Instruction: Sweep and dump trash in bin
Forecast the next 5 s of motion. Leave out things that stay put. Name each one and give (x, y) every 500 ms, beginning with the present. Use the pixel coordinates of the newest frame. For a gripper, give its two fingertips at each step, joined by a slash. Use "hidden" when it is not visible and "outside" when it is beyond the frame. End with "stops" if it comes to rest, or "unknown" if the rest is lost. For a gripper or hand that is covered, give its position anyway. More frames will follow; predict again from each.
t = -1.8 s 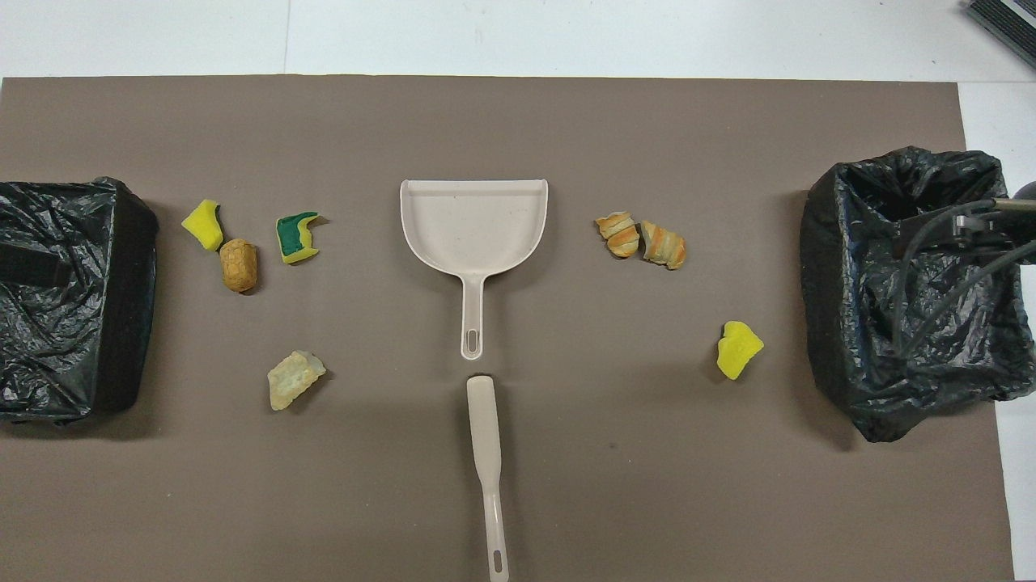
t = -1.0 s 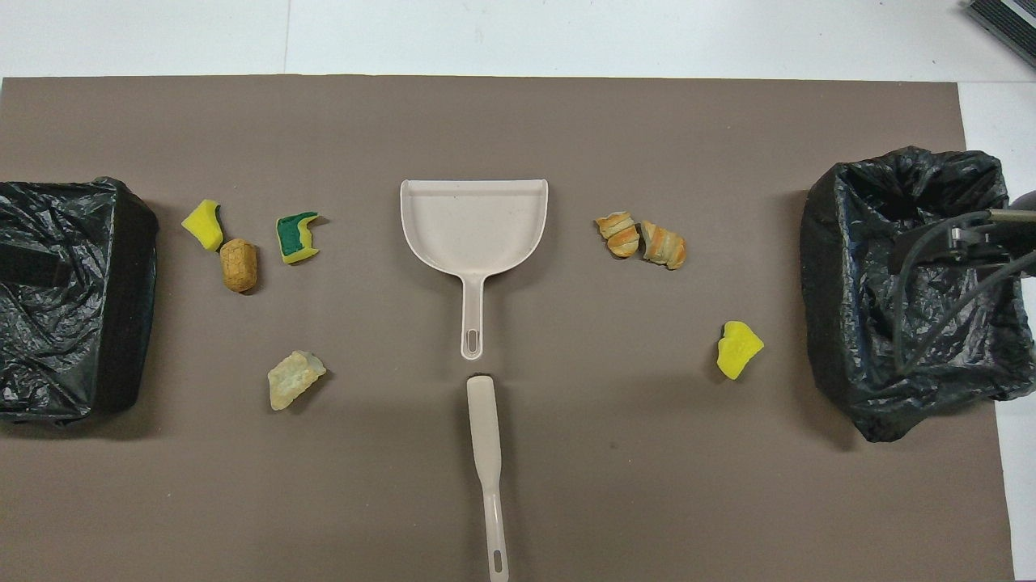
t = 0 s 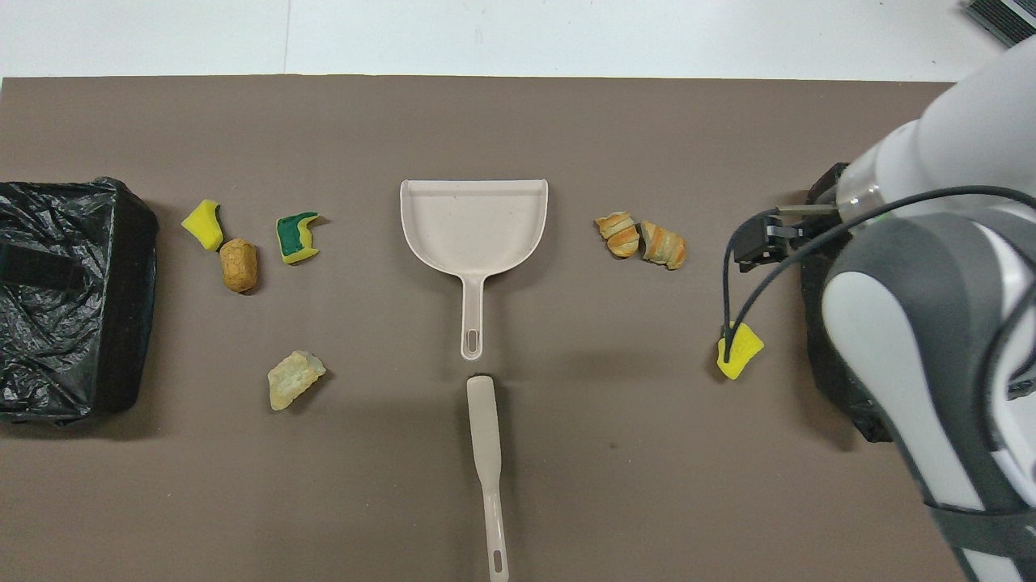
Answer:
beige dustpan: (474, 259) (474, 259) (474, 259) (475, 259) (484, 258) (523, 227) (587, 183) (581, 198) (580, 241) (580, 287) (573, 320)
beige hand brush: (487, 477) (487, 477) (487, 477) (487, 477) (487, 477) (487, 477) (487, 477) (493, 478) (476, 479) (409, 406) (322, 314)
robot's left gripper: (71, 276)/outside (184, 334)/(96, 317) (356, 406)/(278, 395) (420, 457)/(348, 448) (453, 477)/(382, 470) (503, 512)/(439, 505) (519, 524)/(461, 517) (500, 523)/(481, 521) (486, 529)/(468, 527) (426, 454)/(408, 454) (326, 359)/(306, 359)
robot's right gripper: (815, 264)/(738, 261) (670, 249)/(601, 245) (544, 298)/(482, 292) (503, 308)/(446, 305) (490, 305)/(470, 304) (538, 272)/(516, 272) (624, 242)/(603, 247) (639, 248)/(622, 261) (651, 263)/(642, 282) (660, 280)/(658, 301) (634, 305)/(635, 325)

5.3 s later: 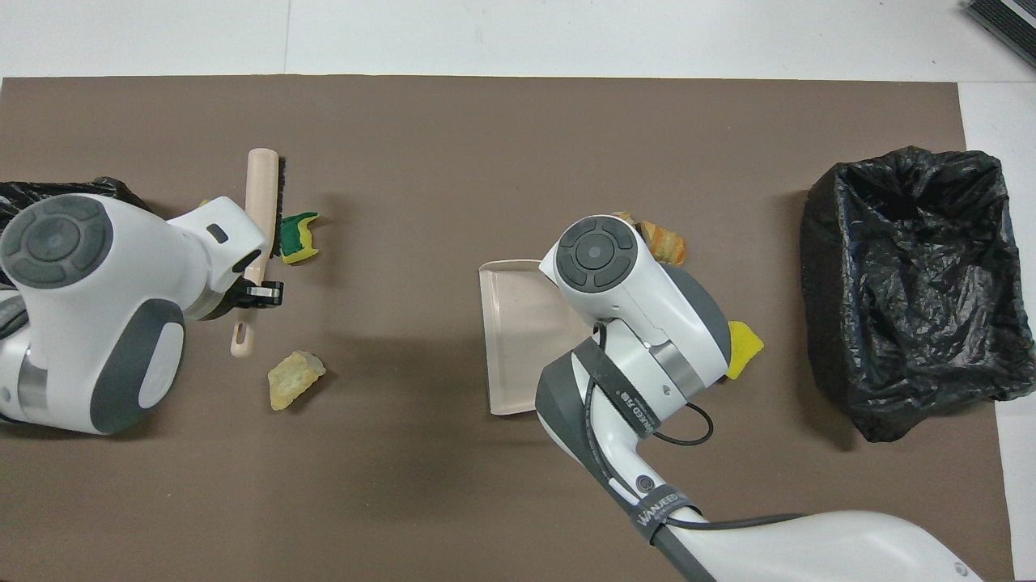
beige hand brush: (254, 252) (191, 216) (170, 251) (217, 285) (293, 318) (321, 355) (291, 382) (245, 402) (257, 429) (298, 391) (354, 390)
yellow sponge scrap: hidden (202, 223) (206, 233) (249, 254) (326, 290) (369, 319) (374, 327) (374, 327) (374, 327) (375, 326) (422, 316)
brown bread nugget: hidden (238, 265) (238, 265) (276, 272) (354, 291) (396, 301) (400, 301) (400, 301) (400, 301) (400, 300) (421, 288)
green and yellow sponge piece: (298, 236) (298, 236) (298, 236) (306, 233) (361, 247) (404, 259) (410, 257) (410, 257) (410, 257) (410, 257) (414, 249)
pale bread chunk with striped crust: (295, 378) (295, 378) (295, 378) (295, 378) (295, 378) hidden hidden (295, 378) (295, 378) (327, 346) (389, 341)
robot's left gripper: (260, 298)/(240, 297) (188, 261)/(168, 258) (162, 289)/(143, 287) (204, 329)/(186, 327) (300, 355)/(282, 351) (328, 392)/(310, 387) (302, 425)/(281, 424) (259, 443)/(238, 448) (281, 462)/(262, 471) (319, 423)/(301, 430) (365, 429)/(347, 430)

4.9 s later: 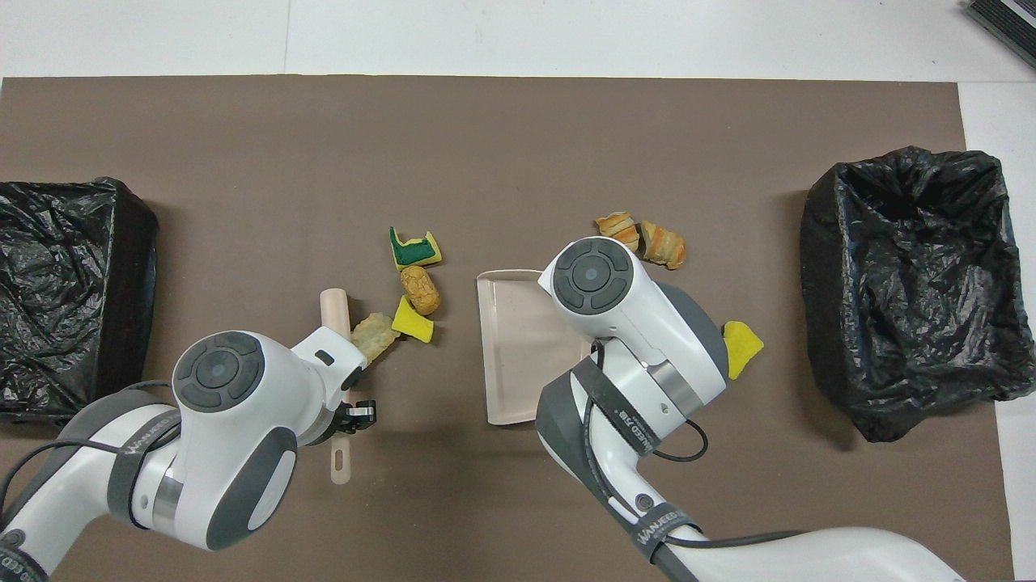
beige dustpan: (555, 343) (555, 343) (555, 343) (561, 341) (563, 340) (565, 338) (565, 338) (565, 338) (574, 333) (588, 331) (644, 299)
beige hand brush: (337, 386) (405, 401) (477, 409) (451, 382) (357, 295) (325, 258) (366, 297) (427, 355) (454, 365) (434, 350) (426, 388)
yellow sponge scrap: (411, 320) (454, 305) (522, 299) (530, 299) (533, 297) (536, 295) (536, 294) (537, 294) (544, 291) (555, 288) (611, 253)
brown bread nugget: (419, 289) (427, 285) (427, 285) (427, 285) (427, 285) (427, 285) (437, 306) (470, 358) (533, 381) (555, 381) (615, 352)
green and yellow sponge piece: (414, 249) (414, 249) (414, 249) (414, 249) (414, 249) (414, 249) (427, 272) (488, 328) (519, 332) (534, 332) (590, 301)
pale bread chunk with striped crust: (371, 339) (444, 347) (512, 352) (546, 351) (547, 349) (549, 346) (549, 346) (549, 346) (561, 338) (576, 335) (635, 302)
robot's left gripper: (350, 423)/(332, 426) (415, 441)/(398, 441) (487, 450)/(470, 448) (457, 428)/(439, 427) (360, 338)/(341, 337) (315, 293)/(298, 289) (351, 335)/(336, 327) (416, 397)/(401, 389) (457, 405)/(439, 402) (440, 392)/(421, 392) (438, 429)/(419, 431)
robot's right gripper: (622, 322)/(623, 342) (622, 322)/(624, 343) (623, 323)/(624, 343) (627, 322)/(629, 342) (629, 322)/(630, 342) (629, 323)/(629, 344) (630, 325)/(630, 346) (631, 325)/(631, 346) (639, 321)/(639, 342) (655, 311)/(657, 331) (720, 275)/(723, 297)

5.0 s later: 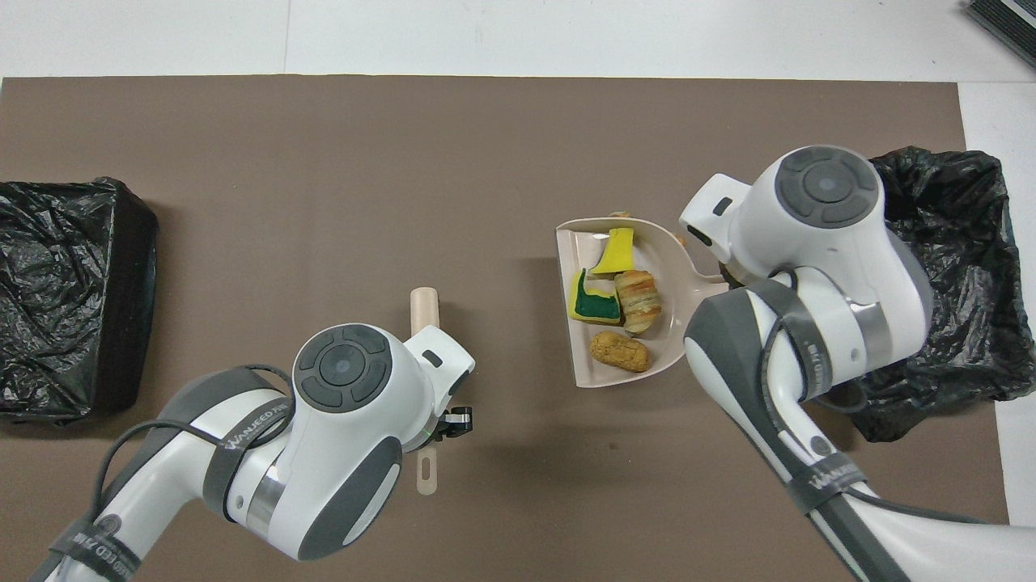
beige dustpan: (647, 297) (760, 259) (903, 262) (999, 264) (1021, 276) (1027, 257) (1033, 232) (985, 269) (867, 267) (763, 262) (661, 260)
beige hand brush: (426, 390) (395, 382) (435, 430) (470, 486) (479, 525) (481, 535) stops
yellow sponge scrap: (614, 251) (720, 210) (873, 212) (986, 213) (1017, 231) (1009, 264) (985, 279) hidden (984, 280) stops
brown bread nugget: (618, 351) (726, 317) (872, 322) (987, 321) (1009, 332) (923, 344) (923, 344) hidden (923, 344) hidden (923, 344)
green and yellow sponge piece: (592, 299) (699, 264) (847, 267) (958, 272) (975, 290) (935, 313) (931, 310) hidden (931, 310) hidden (931, 310)
pale bread chunk with striped crust: (638, 301) (744, 262) (895, 266) (1004, 266) (1021, 284) (963, 325) (962, 325) hidden hidden hidden (962, 325)
robot's left gripper: (437, 430)/(419, 431) (402, 418)/(384, 420) (433, 454)/(415, 456) (492, 540)/(474, 542) (494, 580)/(476, 580) outside (500, 564)/(456, 566) (466, 457)/(398, 453) (378, 329)/(301, 323) (234, 268)/(143, 257) (97, 272)/outside
robot's right gripper: (725, 273)/(728, 295) (841, 232)/(845, 256) (1005, 237)/(1009, 261) outside outside outside outside outside (972, 284)/(965, 307) (829, 313)/(811, 328) (697, 335)/(675, 340)

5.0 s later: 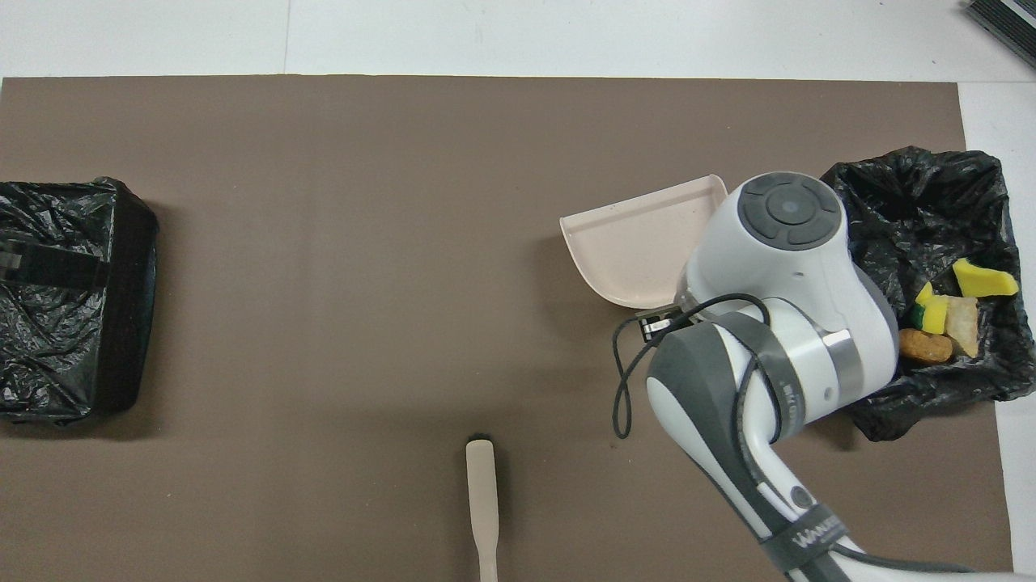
beige dustpan: (656, 260) (562, 272) (520, 263) (512, 259) (512, 259) (512, 259) (512, 259) (512, 259) (512, 259) (510, 256) (506, 251)
beige hand brush: (484, 534) (484, 534) (484, 534) (484, 534) (484, 534) (484, 534) (484, 534) (484, 534) (489, 530) (531, 501) (606, 449)
robot's left gripper: (93, 272)/outside (62, 273)/outside (51, 276)/outside (49, 283)/outside (64, 259)/outside (252, 222)/(166, 202) (406, 247)/(332, 230) (510, 285)/(445, 274) (538, 311)/(477, 306) (527, 318)/(485, 316) (512, 312)/(493, 312)
robot's right gripper: (689, 335)/(667, 340) (576, 331)/(555, 332) (524, 305)/(504, 304) (547, 325)/(490, 321) (548, 412)/(482, 415) (530, 509)/(466, 511) (518, 559)/(462, 564) (512, 570)/(466, 573) outside (531, 559)/(513, 558) (600, 505)/(582, 502)

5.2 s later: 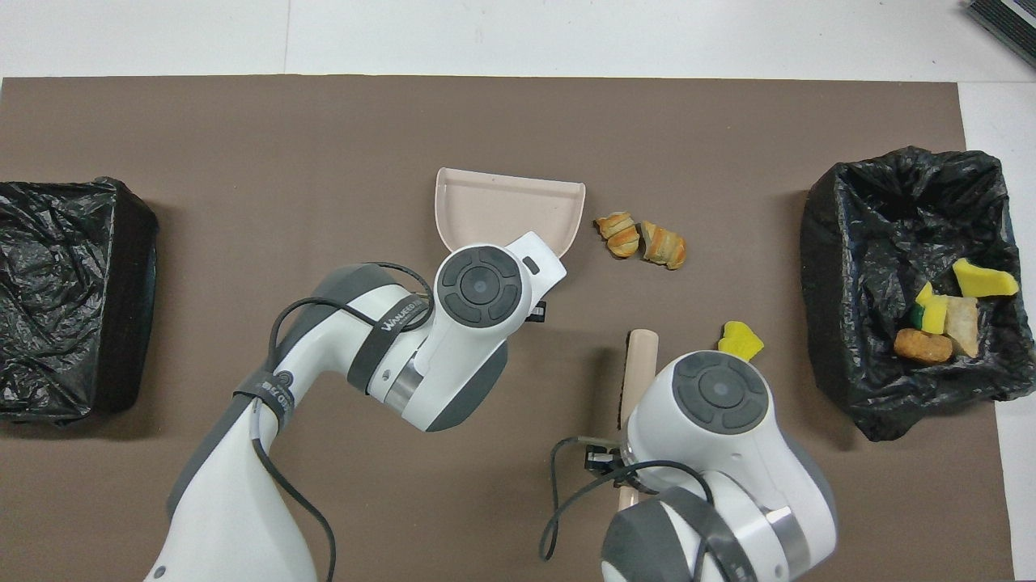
beige dustpan: (505, 249) (472, 228) (460, 239) (458, 258) (455, 268) (456, 273) stops
beige hand brush: (633, 430) (720, 397) (765, 415) (723, 376) (702, 326) (715, 302) (706, 301) (672, 283) (639, 287) (605, 293) (554, 317)
striped croissant piece: (617, 233) (617, 233) (617, 233) (617, 233) (617, 233) (617, 233) (617, 233) (586, 227) (556, 225) (528, 223) (492, 225)
striped croissant piece: (662, 244) (662, 244) (662, 244) (662, 244) (659, 241) (656, 236) (653, 236) (620, 233) (587, 243) (554, 256) (500, 289)
yellow sponge scrap: (738, 349) hidden (738, 349) (695, 318) (659, 288) (660, 275) (660, 275) (629, 275) (601, 284) (573, 295) (534, 314)
robot's left gripper: (504, 309)/(484, 307) (439, 300)/(420, 291) (400, 294)/(387, 279) (387, 295)/(379, 278) (386, 300)/(379, 282) (389, 308)/(381, 290) stops
robot's right gripper: (635, 482)/(617, 478) (723, 442)/(705, 438) (766, 458)/(748, 453) (724, 408)/(708, 406) (700, 367)/(683, 368) (738, 339)/(720, 340) (718, 337)/(702, 339) (686, 320)/(671, 326) (717, 284)/(702, 291) (633, 316)/(619, 323) (565, 356)/(550, 362)

